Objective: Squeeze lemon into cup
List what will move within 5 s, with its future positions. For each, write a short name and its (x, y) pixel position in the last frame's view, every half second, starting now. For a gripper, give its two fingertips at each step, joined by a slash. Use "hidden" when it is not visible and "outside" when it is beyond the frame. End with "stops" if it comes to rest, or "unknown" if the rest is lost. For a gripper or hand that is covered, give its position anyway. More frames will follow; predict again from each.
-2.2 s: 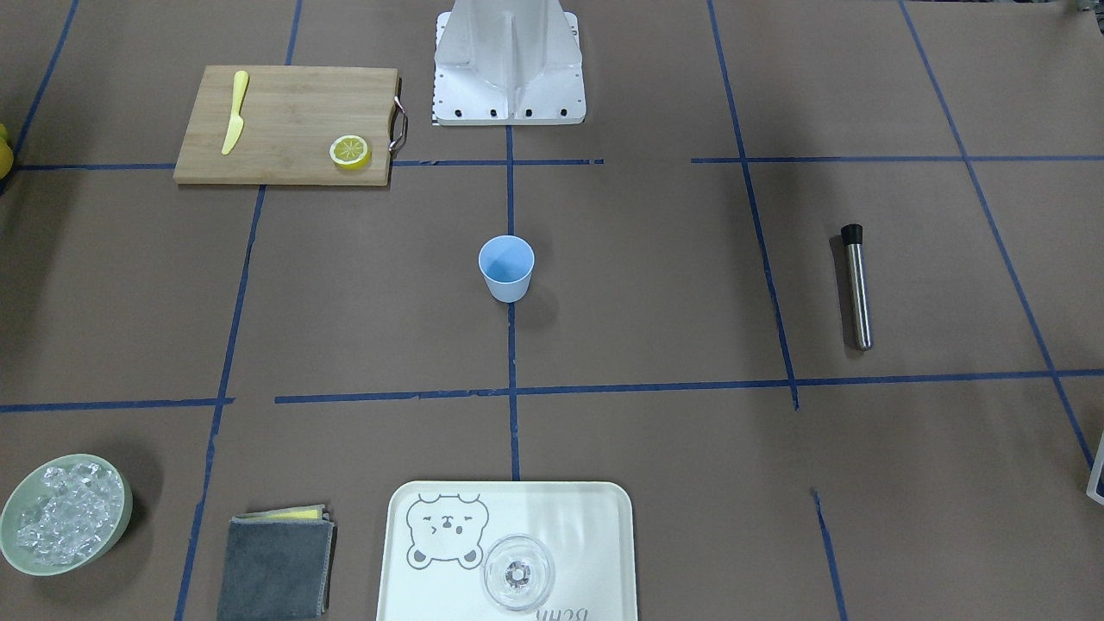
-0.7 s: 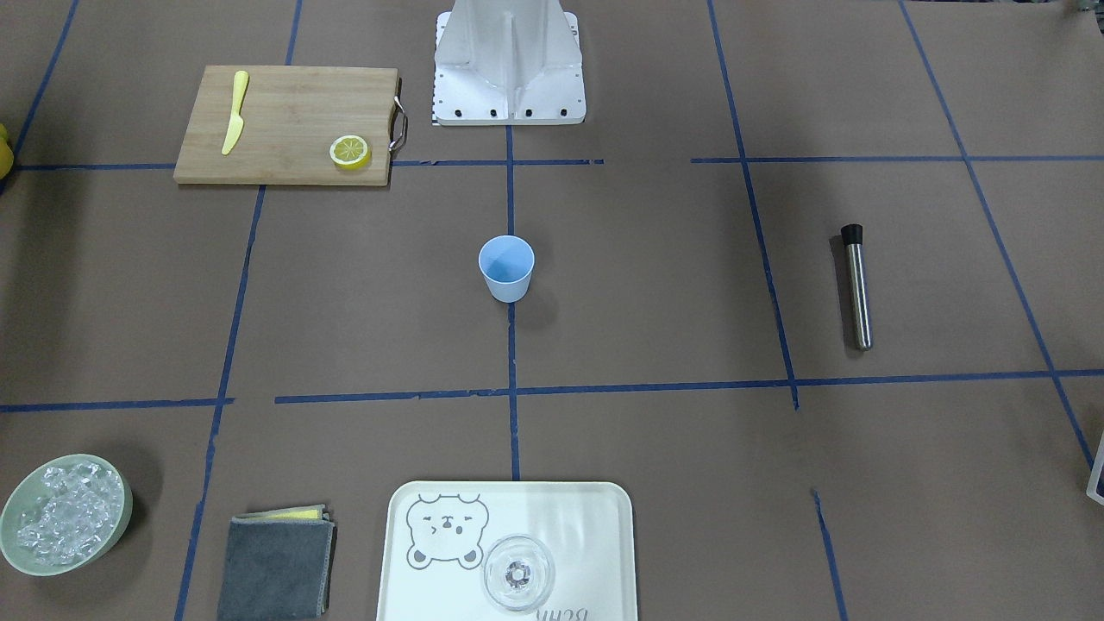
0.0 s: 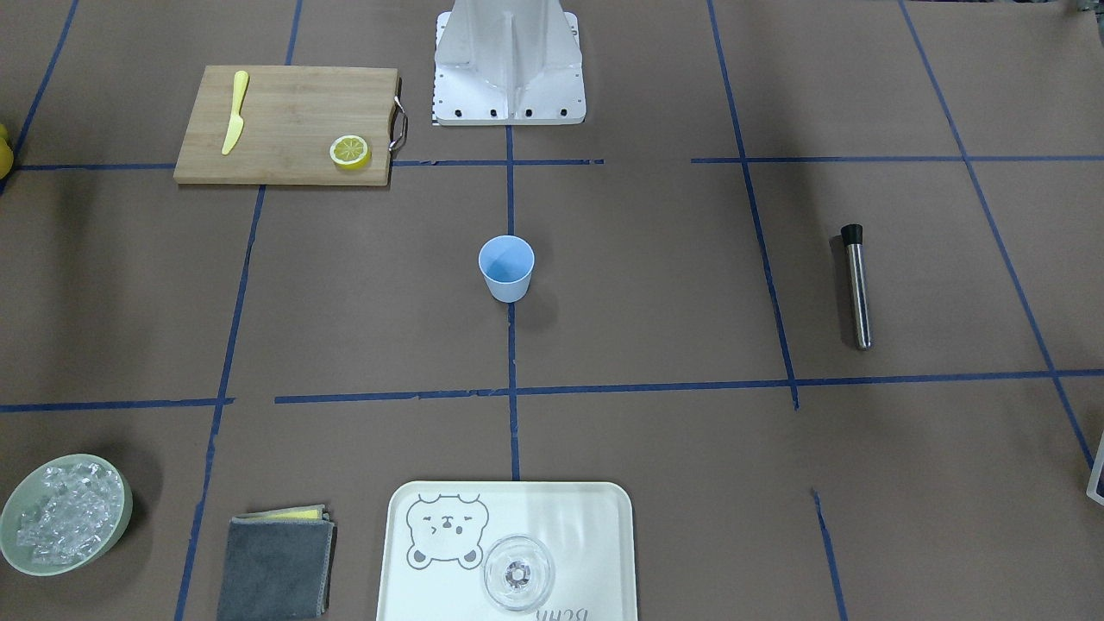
robot's left gripper: outside outside outside/(1100, 200) outside/(1096, 203) outside/(1095, 206) outside/(1087, 203) stops
robot's right gripper: outside (150, 231)/(76, 251) (319, 196)/(251, 212) (386, 153)/(323, 164) (378, 136)/(320, 147) (367, 129)/(312, 142) (367, 136)/(313, 147) (374, 139)/(320, 151) (373, 144)/(323, 154) (369, 148)/(325, 157) (365, 152)/(327, 160)

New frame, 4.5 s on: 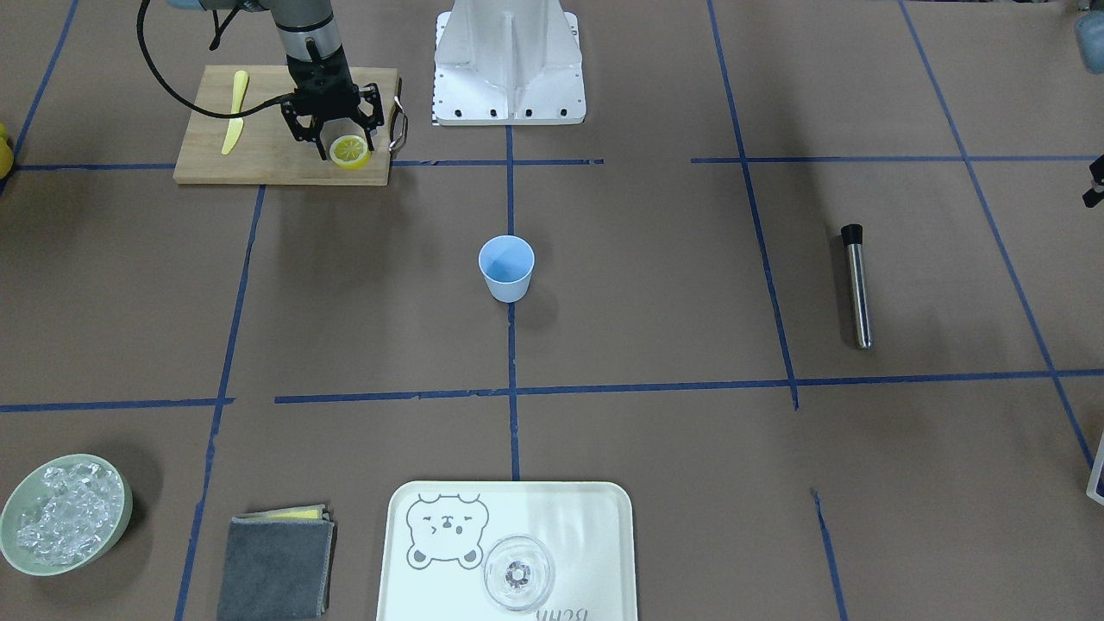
lemon slice: (350, 150) (347, 151) (344, 152) (341, 153) (338, 151) (339, 149) (389, 160) (438, 170) (487, 209) (506, 233) (507, 242)
robot's right gripper: (369, 148)/(325, 157) (365, 152)/(327, 160) (363, 153)/(327, 161) (359, 155)/(323, 162) (355, 151)/(322, 157) (359, 155)/(325, 161) (417, 143)/(382, 148) (463, 169)/(426, 173) (507, 215)/(469, 218) (532, 246)/(495, 249) (528, 247)/(489, 249)

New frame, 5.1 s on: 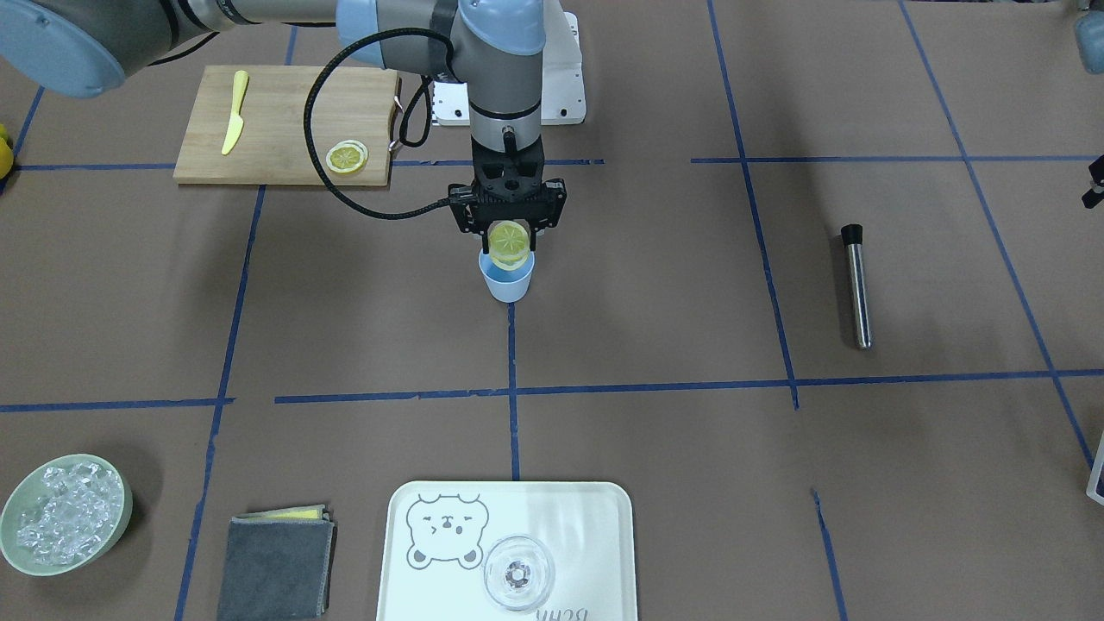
lemon slice: (507, 243) (507, 257) (507, 270) stops
robot's left gripper: outside/(1085, 202) outside/(1085, 203) outside/(1086, 205) outside/(1094, 211) outside/(1084, 222) (1074, 269)/(1013, 257) (942, 303)/(900, 298) (892, 320)/(859, 318) (881, 332)/(848, 328) stops
robot's right gripper: (529, 246)/(489, 249) (539, 241)/(475, 246) (488, 252)/(422, 263) (246, 312)/(166, 341) outside outside outside stops

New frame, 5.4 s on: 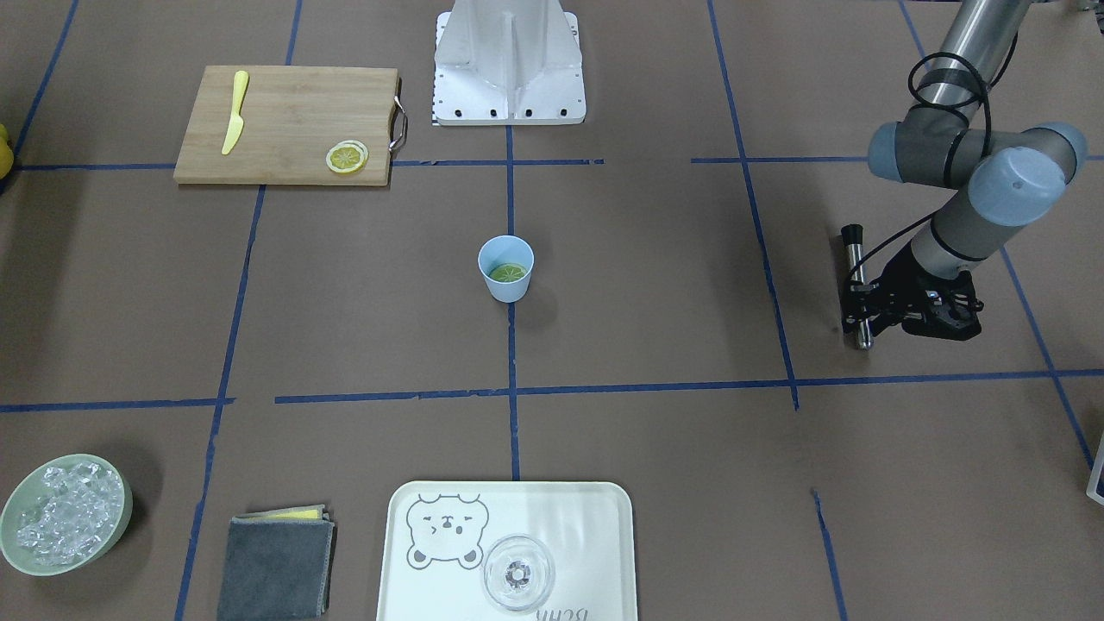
steel muddler with black tip: (857, 286) (850, 281) (833, 271) (781, 243) (679, 206) (577, 170) (545, 182) (531, 206) (523, 220) (517, 230) (511, 240)
robot's left gripper: (870, 330)/(844, 327) (862, 326)/(845, 323) (838, 319)/(819, 309) (777, 280)/(757, 264) (735, 230)/(716, 210) (575, 138)/(563, 117) (530, 157)/(518, 137) (526, 184)/(514, 166) (519, 200)/(506, 182) (508, 211)/(495, 194) (510, 228)/(497, 212)

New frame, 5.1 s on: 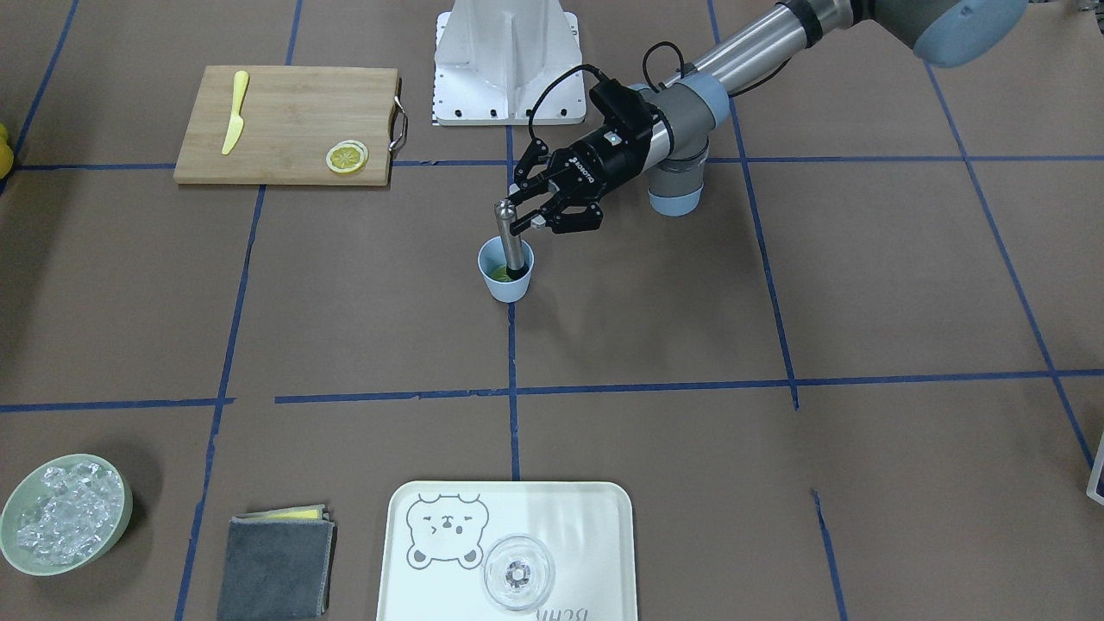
steel muddler with black tip: (511, 242) (495, 218) (480, 194) (512, 203) (622, 244) (720, 274) (767, 273) (815, 273) (835, 277) (824, 286) (827, 292)
robot's left gripper: (510, 228)/(497, 212) (501, 203)/(488, 186) (484, 185)/(469, 165) (507, 204)/(489, 186) (612, 269)/(592, 258) (749, 318)/(727, 314) (826, 323)/(805, 323) (849, 325)/(828, 323) (836, 326)/(816, 324) (835, 334)/(816, 334) (844, 338)/(826, 338)

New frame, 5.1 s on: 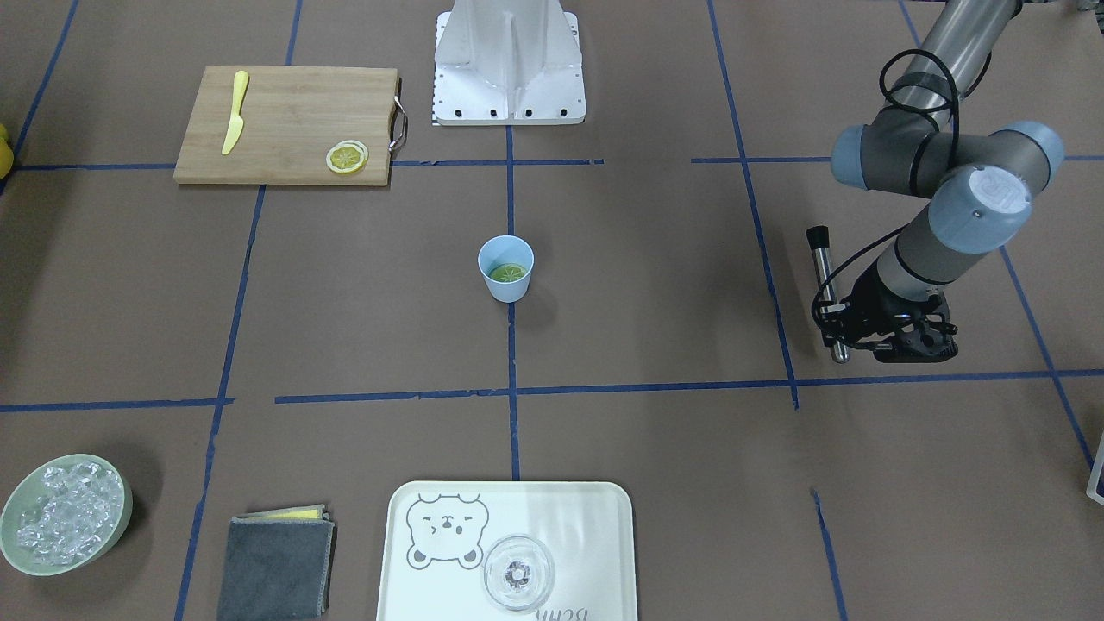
robot's left gripper: (844, 339)/(826, 340) (844, 344)/(826, 344) (839, 343)/(822, 342) (833, 341)/(816, 340) (840, 339)/(805, 337) (861, 322)/(801, 316) (1021, 299)/(951, 289) outside/(1082, 249) outside outside outside

